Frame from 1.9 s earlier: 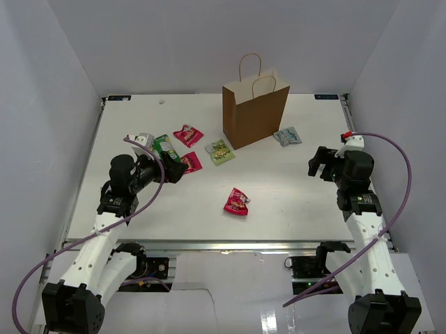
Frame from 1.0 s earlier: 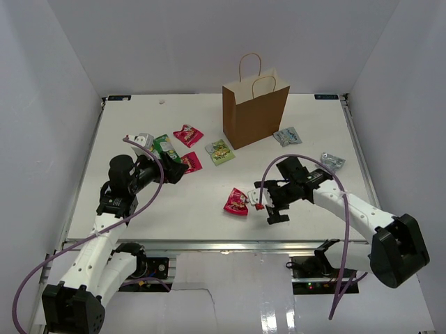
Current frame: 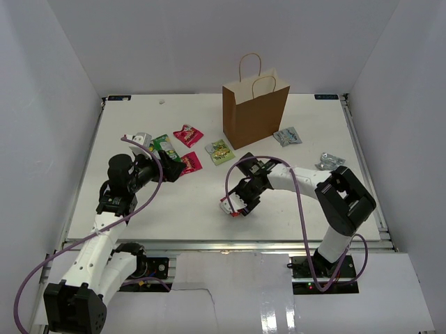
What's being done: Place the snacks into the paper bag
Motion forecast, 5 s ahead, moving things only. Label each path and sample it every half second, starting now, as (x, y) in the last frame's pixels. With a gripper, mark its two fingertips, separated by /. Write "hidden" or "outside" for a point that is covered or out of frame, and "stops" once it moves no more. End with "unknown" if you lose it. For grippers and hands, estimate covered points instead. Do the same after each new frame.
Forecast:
red snack packet: (237, 202) hidden (256, 56) (269, 46) (257, 91) hidden hidden hidden hidden hidden hidden
large dark green snack bag: (161, 154) (161, 154) (161, 154) (161, 154) (161, 154) (161, 154) (161, 154) (161, 154) (164, 153) (170, 141) (201, 93)
robot's left gripper: (167, 161)/(185, 164) (167, 161)/(185, 164) (168, 161)/(185, 164) (167, 162)/(184, 164) (167, 162)/(184, 164) (151, 166)/(168, 158) (146, 158)/(162, 143) (153, 157)/(171, 148) (160, 156)/(167, 153) (168, 146)/(172, 145) (200, 98)/(204, 100)
robot's right gripper: (243, 208)/(234, 199) (240, 189)/(239, 187) (255, 61)/(256, 60) (267, 44)/(269, 44) (262, 70)/(271, 70) (287, 61)/(307, 62) (269, 174)/(281, 154) (272, 183)/(282, 161) stops

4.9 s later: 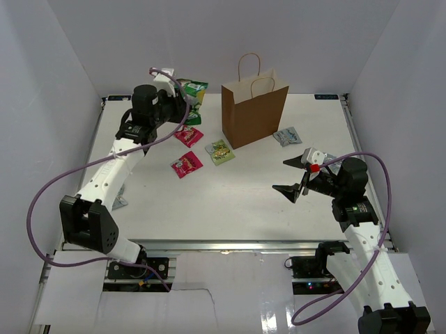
large dark green snack bag: (190, 102) (239, 63) (258, 59) (253, 47) (254, 50) (255, 63) (254, 79) hidden hidden hidden hidden
robot's left gripper: (188, 106)/(192, 107) (237, 61)/(241, 64) (251, 66)/(256, 68) (247, 53)/(252, 55) (241, 48)/(246, 49) (254, 63)/(259, 65) (245, 68)/(264, 75) (235, 73)/(259, 85) (192, 134)/(214, 149) (187, 164)/(208, 179) (189, 165)/(209, 180)
robot's right gripper: (272, 184)/(283, 161) (272, 186)/(282, 163) (272, 186)/(282, 163) (272, 185)/(282, 162) (272, 185)/(282, 162) (272, 185)/(282, 162) (272, 185)/(282, 162) (273, 179)/(286, 159) (301, 152)/(323, 153) (322, 159)/(344, 164) (322, 161)/(339, 167)

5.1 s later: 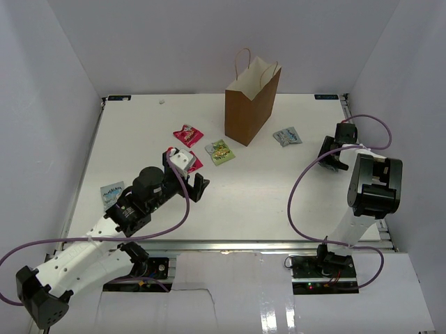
silver-blue snack packet: (330, 164) (321, 153) (282, 102) (262, 56) hidden hidden hidden hidden hidden hidden hidden
red snack packet: (187, 164) (187, 164) (187, 164) (187, 164) (187, 164) (187, 164) (187, 164) (187, 164) (187, 164) (192, 160) (201, 149)
robot's left gripper: (189, 165)/(209, 180) (189, 165)/(209, 181) (189, 166)/(209, 181) (188, 166)/(207, 181) (186, 166)/(206, 180) (186, 166)/(206, 180) (179, 165)/(200, 174) (175, 170)/(194, 161) (176, 171)/(194, 160) (179, 169)/(189, 164) (183, 167)/(189, 165)
robot's right gripper: (322, 162)/(338, 167) (320, 163)/(325, 164) (279, 113)/(284, 108) (243, 54)/(249, 50) (250, 62)/(261, 57) (250, 63)/(266, 55) (255, 153)/(265, 129) (269, 175)/(278, 156) stops

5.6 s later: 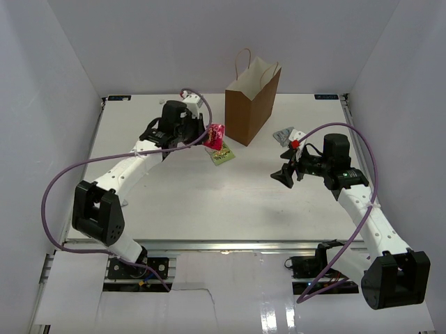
red snack packet: (213, 136) (235, 68) (252, 79) hidden hidden hidden hidden hidden hidden hidden hidden
silver-blue snack packet: (287, 136) (287, 136) (287, 136) (287, 136) (287, 136) (287, 136) (289, 137) (291, 140) (274, 135) (248, 102) (246, 70)
robot's left gripper: (206, 136)/(208, 136) (227, 68)/(230, 69) (242, 79)/(244, 80) (238, 76)/(254, 80) (199, 125)/(220, 140) (197, 147)/(216, 162) (196, 146)/(215, 161) stops
robot's right gripper: (270, 174)/(280, 156) (270, 175)/(280, 156) (270, 176)/(279, 158) (270, 175)/(279, 157) (277, 158)/(296, 151) (273, 137)/(291, 129) (280, 139)/(290, 134) (287, 144)/(290, 142) (270, 140)/(272, 136) (239, 101)/(242, 97) (241, 67)/(245, 66)

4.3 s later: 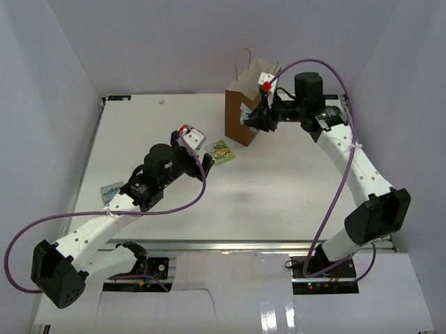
silver-blue snack packet: (249, 118) (245, 76) (249, 80) hidden hidden hidden hidden hidden hidden hidden hidden
light green snack packet: (220, 152) (220, 152) (220, 152) (220, 152) (220, 152) (220, 152) (220, 152) (219, 153) (217, 149) (217, 137) (221, 118)
robot's left gripper: (195, 145)/(214, 160) (193, 146)/(213, 160) (193, 146)/(213, 161) (191, 146)/(212, 159) (193, 152)/(213, 157) (190, 157)/(209, 149) (202, 156)/(220, 148) (206, 156)/(223, 150) (208, 155)/(214, 154) (202, 164)/(202, 164) (214, 124)/(214, 124)
robot's right gripper: (245, 122)/(247, 118) (239, 72)/(243, 70) (246, 66)/(252, 65) (240, 75)/(257, 66) (268, 154)/(281, 134) (280, 157)/(295, 142) stops

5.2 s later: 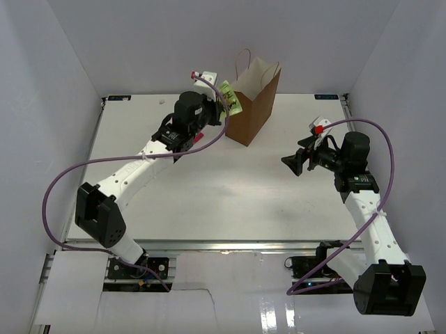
light green snack packet: (229, 99) (251, 76) (259, 78) hidden hidden hidden hidden hidden hidden hidden hidden
red snack packet: (188, 136) (188, 136) hidden hidden (188, 136) (188, 136) (188, 136) (187, 138) (193, 134) (211, 107) (231, 88)
robot's left gripper: (221, 106)/(221, 106) (247, 77)/(247, 77) (239, 81)/(255, 83) (226, 86)/(248, 90) (181, 101)/(200, 89) (176, 134)/(193, 125) (172, 137)/(189, 129) (177, 135)/(186, 131) (182, 140)/(188, 137) (198, 104)/(204, 103) (231, 77)/(236, 76)

